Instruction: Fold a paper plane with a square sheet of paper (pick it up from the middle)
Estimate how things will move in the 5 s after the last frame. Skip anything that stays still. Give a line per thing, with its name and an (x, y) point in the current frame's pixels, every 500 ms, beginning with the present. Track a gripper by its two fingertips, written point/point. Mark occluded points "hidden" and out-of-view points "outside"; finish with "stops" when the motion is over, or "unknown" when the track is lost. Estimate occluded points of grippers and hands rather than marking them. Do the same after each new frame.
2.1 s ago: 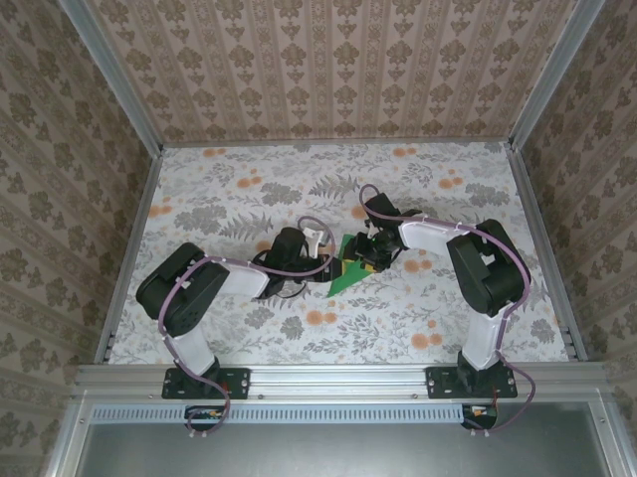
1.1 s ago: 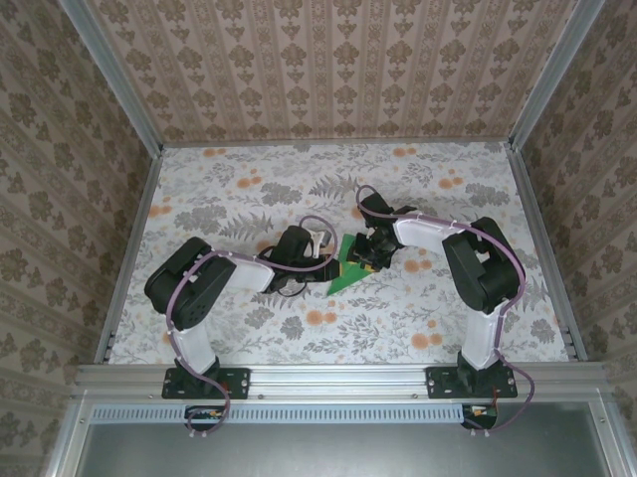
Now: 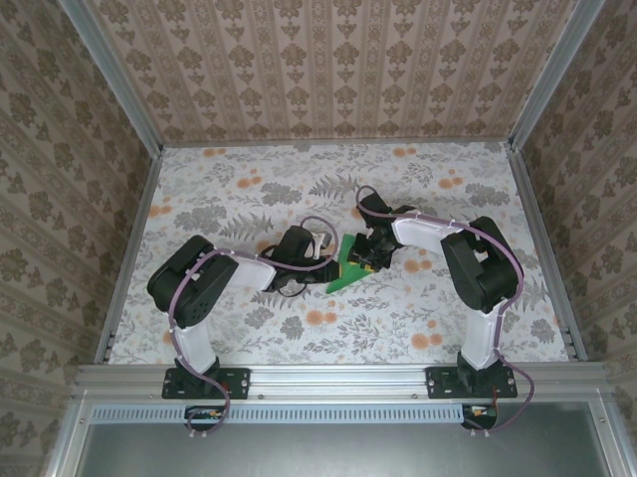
robot's right gripper: (355, 267)/(365, 271) (354, 264)/(364, 268) (352, 250)/(359, 252) (345, 264)/(345, 265) (348, 266)/(348, 266) (347, 266)/(347, 266) (347, 266)/(347, 266) (346, 256)/(346, 256) (355, 258)/(355, 258) (366, 252)/(366, 252) (347, 256)/(347, 256)

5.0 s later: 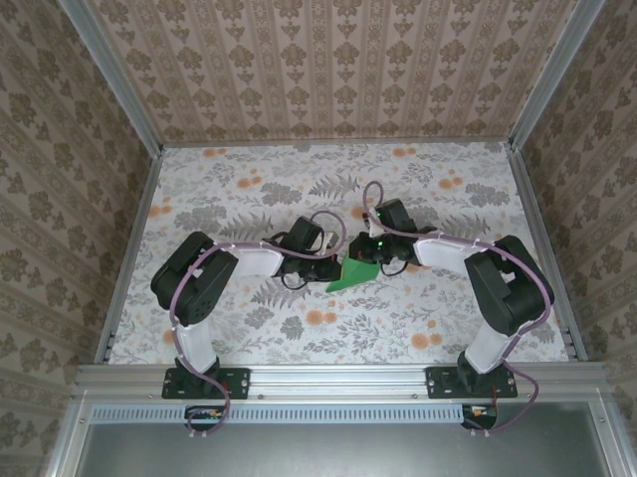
robot's left gripper: (340, 276)/(340, 276) (340, 277)/(340, 277) (339, 277)/(340, 277) (339, 278)/(339, 278) (340, 278)/(340, 278) (340, 278)/(340, 278) (340, 278)/(340, 278) (337, 271)/(342, 270) (340, 282)/(345, 281) (337, 287)/(342, 286) (335, 290)/(339, 289)
robot's right gripper: (349, 253)/(349, 253) (348, 267)/(348, 267) (375, 248)/(375, 248) (364, 242)/(364, 242) (371, 250)/(371, 250) (372, 242)/(372, 243) (350, 268)/(350, 268) stops

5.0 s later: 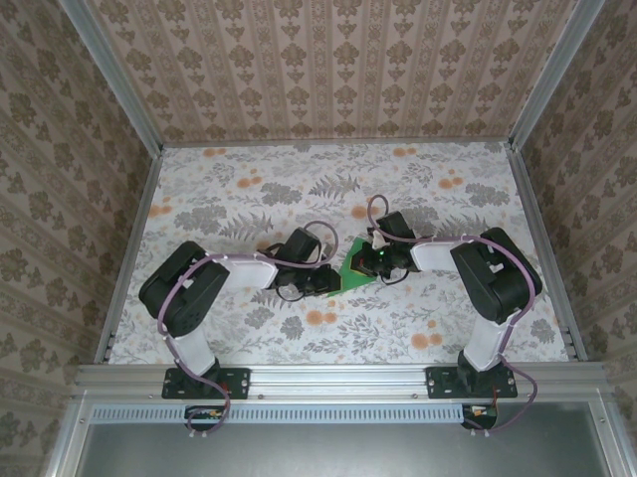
green folded paper: (359, 265) (359, 265) (359, 265) (359, 265) (359, 265) (359, 265) (359, 265) (359, 266) (358, 266) (358, 266) (348, 246)
robot's left gripper: (335, 290)/(339, 289) (332, 287)/(332, 287) (337, 286)/(337, 286) (336, 287)/(336, 287) (336, 287)/(336, 287) (336, 287)/(336, 287) (336, 287)/(336, 287) (333, 279)/(344, 277) (314, 250)/(337, 246) (297, 253)/(324, 248) (291, 255)/(317, 248)
robot's right gripper: (351, 269)/(351, 269) (351, 269)/(351, 269) (351, 269)/(351, 269) (339, 275)/(339, 275) (351, 271)/(351, 271) (343, 274)/(343, 274) (369, 249)/(369, 249) (381, 233)/(389, 239) (368, 257)/(378, 265) (356, 256)/(362, 261) (353, 255)/(355, 257)

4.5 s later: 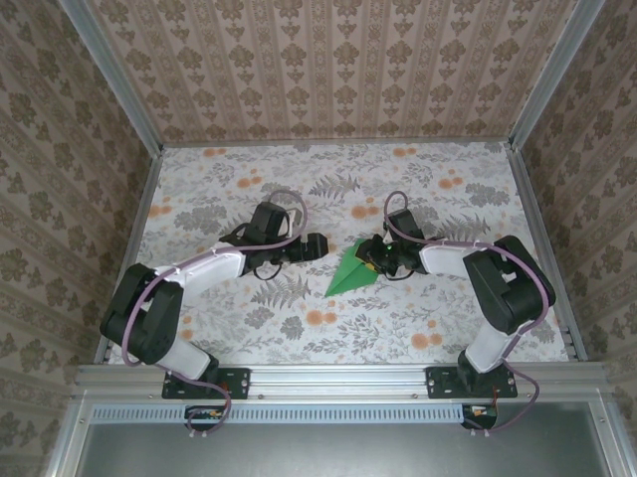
green folded paper: (358, 266) (348, 246) (338, 227) (327, 220) (316, 223) (304, 229) (294, 242) (302, 248) (301, 249) (301, 251) (309, 256)
robot's left gripper: (297, 253)/(324, 248) (291, 255)/(317, 248) (302, 250)/(322, 240) (315, 237)/(327, 227) (320, 230)/(322, 229) (296, 236)/(296, 236) (282, 240)/(284, 241) (297, 252)/(320, 258) (256, 250)/(285, 243) (236, 263)/(264, 250) (240, 261)/(268, 247)
robot's right gripper: (356, 256)/(362, 262) (353, 255)/(355, 257) (340, 225)/(341, 226) (327, 207)/(328, 208) (326, 211)/(327, 214) (355, 215)/(369, 226) (372, 222)/(390, 233) (381, 229)/(400, 240) (317, 257)/(329, 259) (291, 264)/(302, 265) (303, 269)/(314, 267)

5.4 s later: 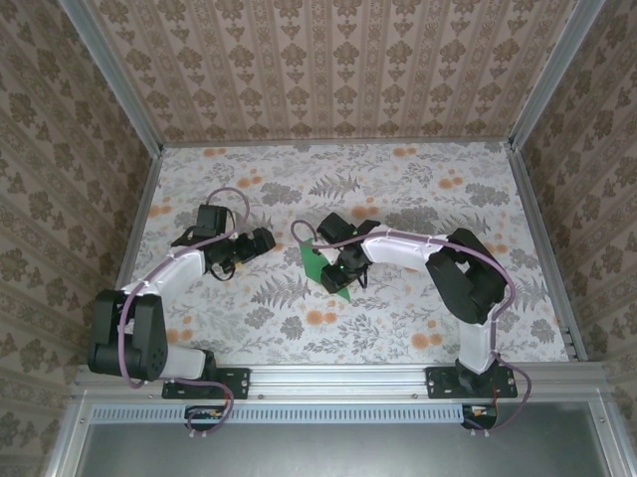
robot's left gripper: (244, 259)/(270, 244) (260, 263)/(285, 249) (279, 267)/(301, 253) (292, 272)/(307, 261) (301, 274)/(309, 267) (304, 270)/(312, 263) (301, 270)/(312, 262) (307, 268)/(316, 262) (312, 266)/(316, 263) (318, 263)/(318, 263) (320, 257)/(320, 257)
robot's right gripper: (330, 287)/(339, 281) (324, 269)/(337, 268) (324, 272)/(337, 274) (326, 269)/(337, 273) (328, 268)/(338, 273) (329, 268)/(338, 273) (329, 268)/(338, 272) (329, 268)/(338, 272) (326, 268)/(338, 272) (336, 268)/(354, 263) (325, 281)/(343, 269)

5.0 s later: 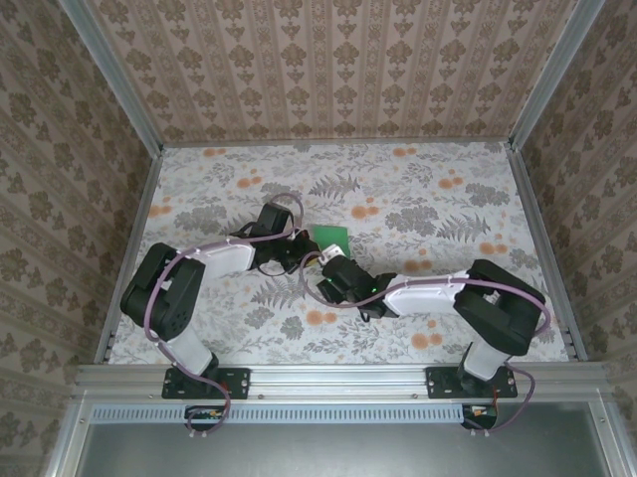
robot's left gripper: (320, 257)/(320, 257) (320, 257)/(320, 257) (320, 256)/(320, 256) (319, 257)/(319, 256) (317, 255)/(318, 253) (291, 253)/(298, 245) (291, 263)/(298, 256) (309, 266)/(314, 262) (319, 260)/(322, 257) stops
robot's right gripper: (325, 281)/(343, 269) (331, 273)/(341, 266) (333, 270)/(341, 264) (329, 270)/(340, 261) (336, 264)/(338, 262) (333, 271)/(333, 271) (332, 271)/(333, 271) (332, 272)/(333, 272) (330, 274)/(331, 274) stops

